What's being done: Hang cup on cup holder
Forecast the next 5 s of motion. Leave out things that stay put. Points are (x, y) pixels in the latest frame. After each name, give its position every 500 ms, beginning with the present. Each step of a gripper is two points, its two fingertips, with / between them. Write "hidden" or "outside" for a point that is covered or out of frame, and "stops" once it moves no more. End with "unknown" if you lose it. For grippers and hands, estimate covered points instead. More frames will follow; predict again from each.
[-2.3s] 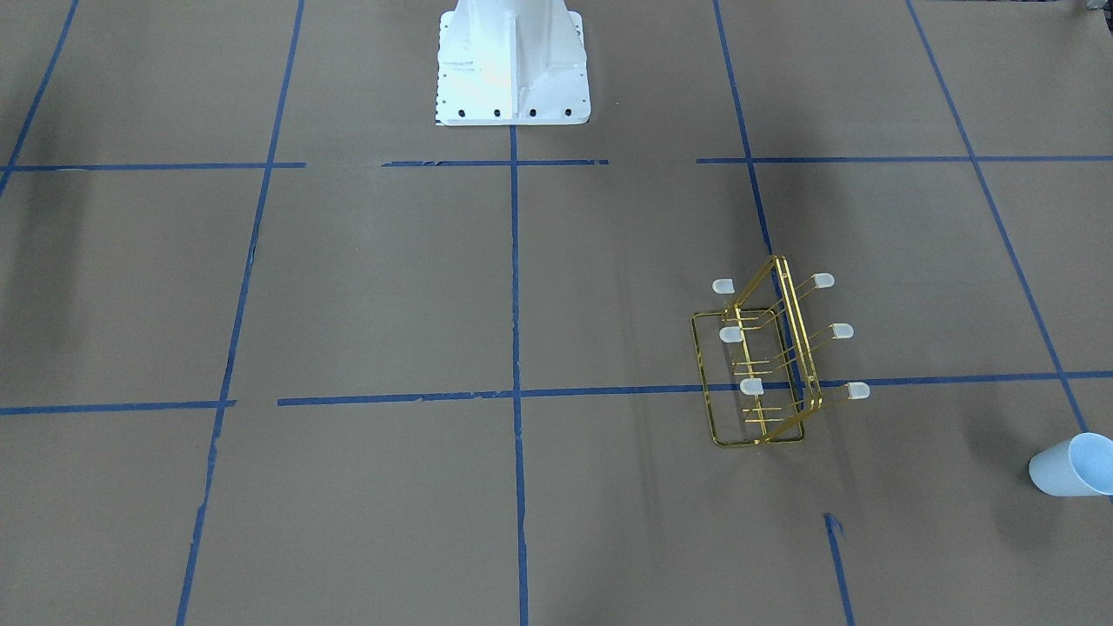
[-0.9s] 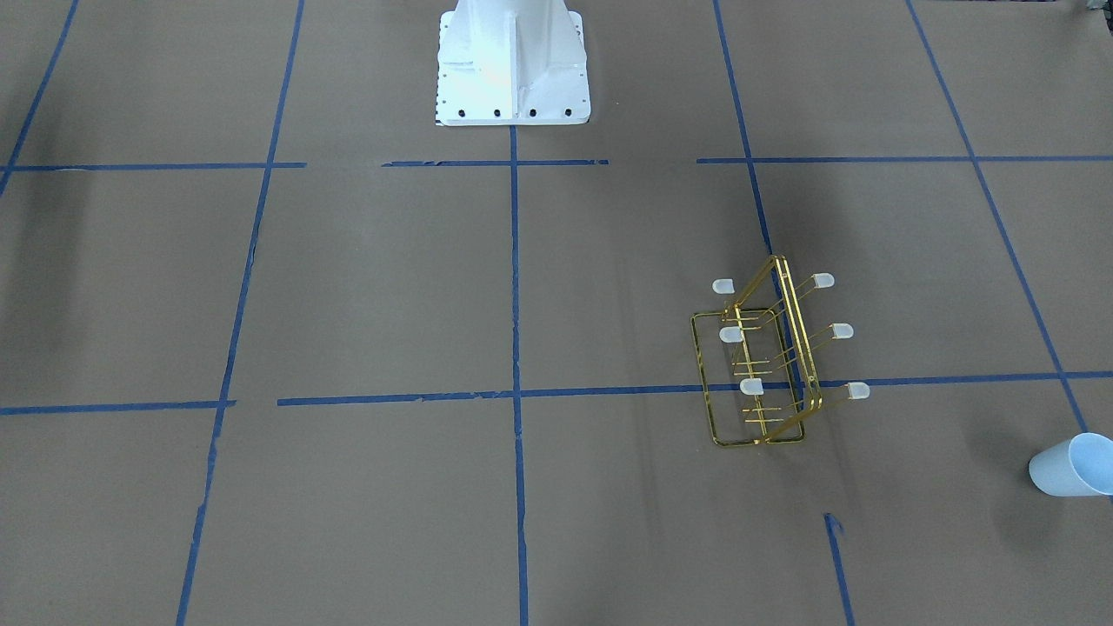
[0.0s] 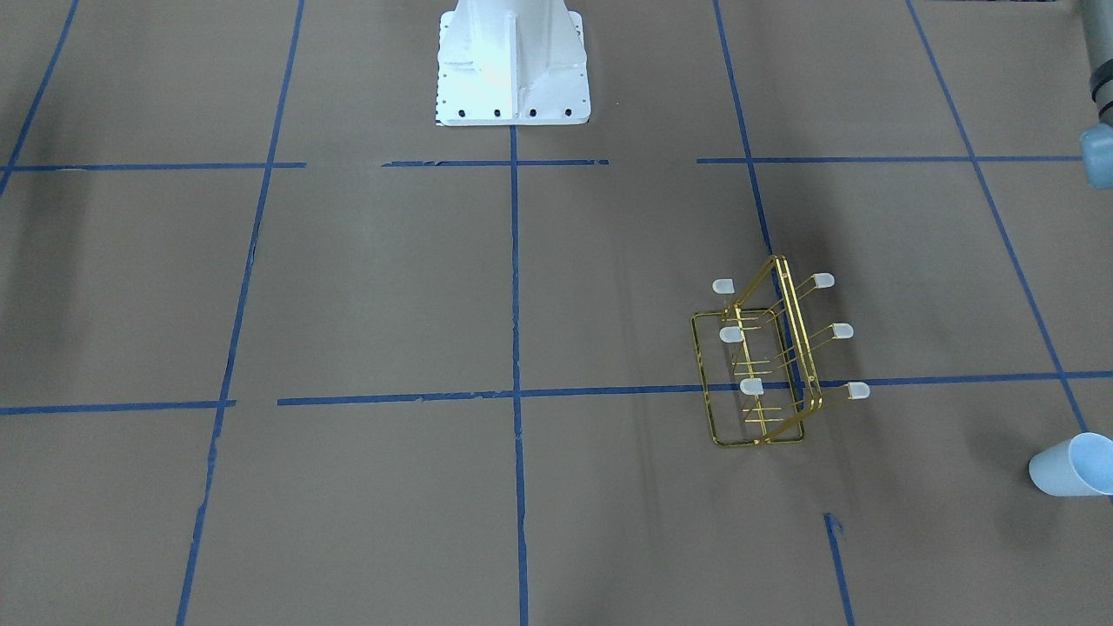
robot's left gripper: outside outside/(1091, 413) (1092, 418)/(1037, 431) (1078, 426)/(1025, 441) (1068, 439)/(1015, 455) (1073, 435)/(1020, 453) (1080, 446)/(1027, 466) (1094, 459)/(1041, 481) (1102, 463)/(1049, 486) (1102, 470)/(1055, 490) outside/(1088, 506)

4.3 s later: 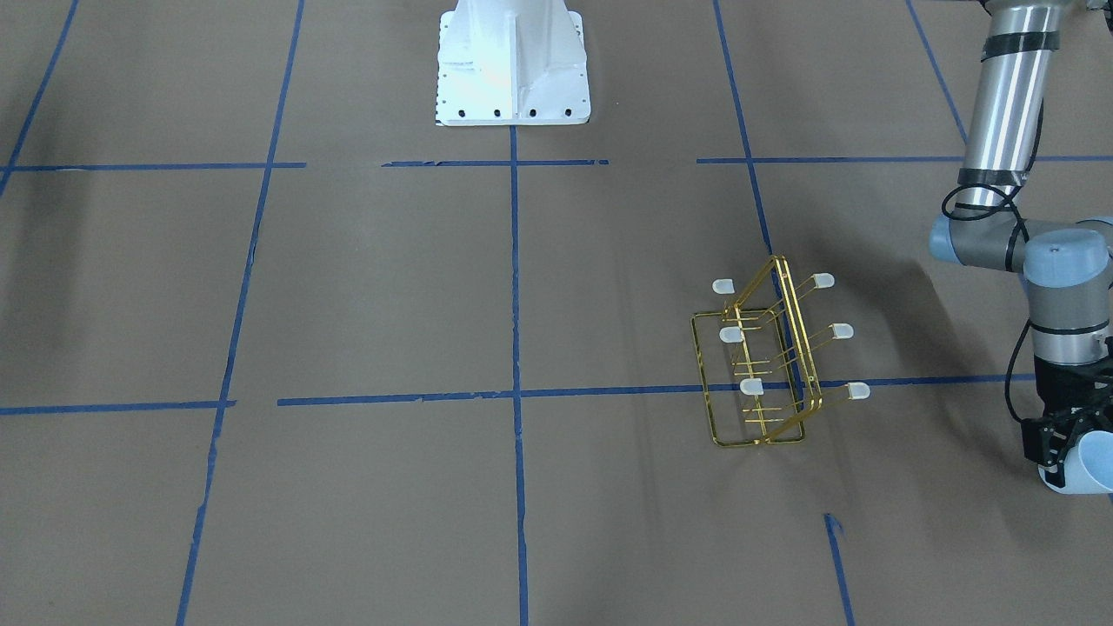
light blue cup: (1082, 464) hidden hidden hidden hidden (1090, 494) (1086, 451) (1082, 396) (1083, 345) (1073, 338) (1052, 352)
robot's left gripper: (1103, 466)/(1051, 488) outside/(1074, 499) outside outside outside (1107, 518)/(1093, 527) (1078, 482)/(1104, 486) (1053, 422)/outside (1042, 363)/outside (1025, 351)/outside (996, 356)/(1099, 371)

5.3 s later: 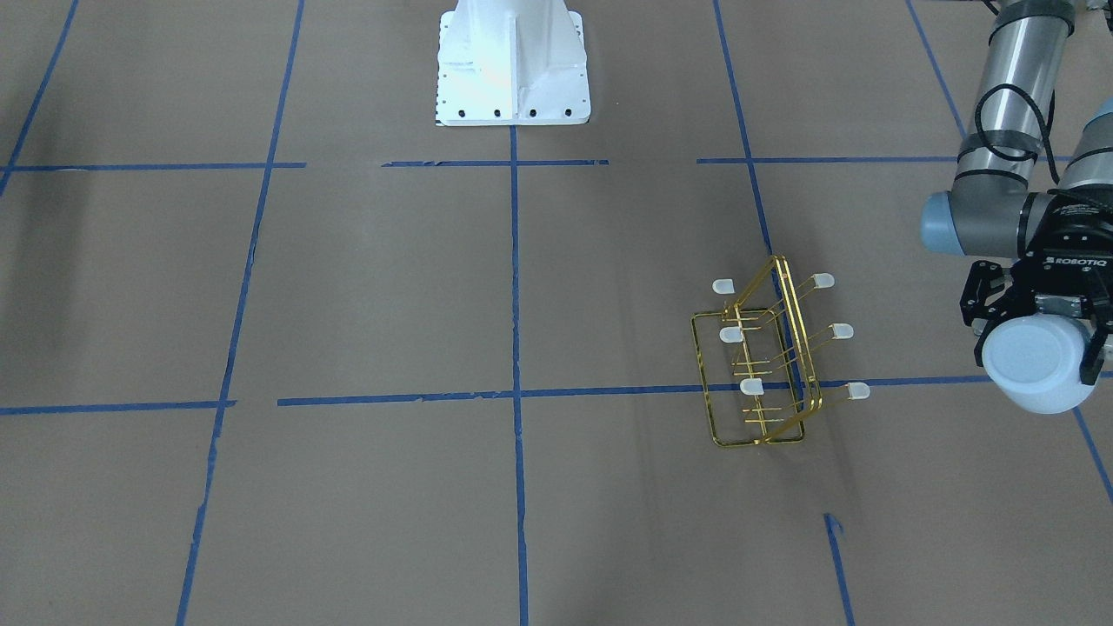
light blue cup: (1038, 362) (994, 368) (949, 375) (926, 381) (911, 386) (899, 391) (888, 395) (878, 398) stops
robot's left gripper: (980, 368)/(1075, 384) (930, 385)/(1010, 405) (904, 387)/(978, 411) (876, 390)/(943, 416) (863, 396)/(927, 423) (854, 399)/(916, 426) (844, 405)/(907, 432) (833, 404)/(894, 431) stops

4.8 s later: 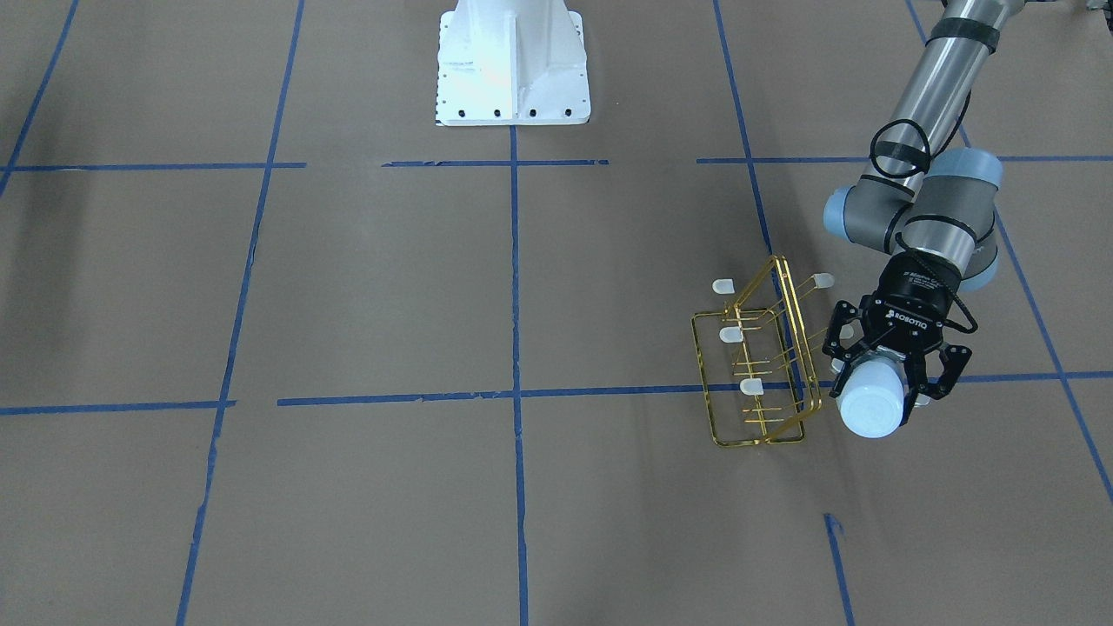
light blue cup: (875, 395) (876, 394) (877, 394) (877, 393) (862, 396) (855, 397) stops
robot's left gripper: (830, 401)/(889, 427) (831, 401)/(889, 427) (834, 400)/(892, 425) (834, 398)/(893, 424) (826, 388)/(905, 423) (825, 385)/(906, 421) (846, 386)/(932, 423) (925, 404)/(1029, 443) (1000, 413)/outside (1042, 424)/outside outside

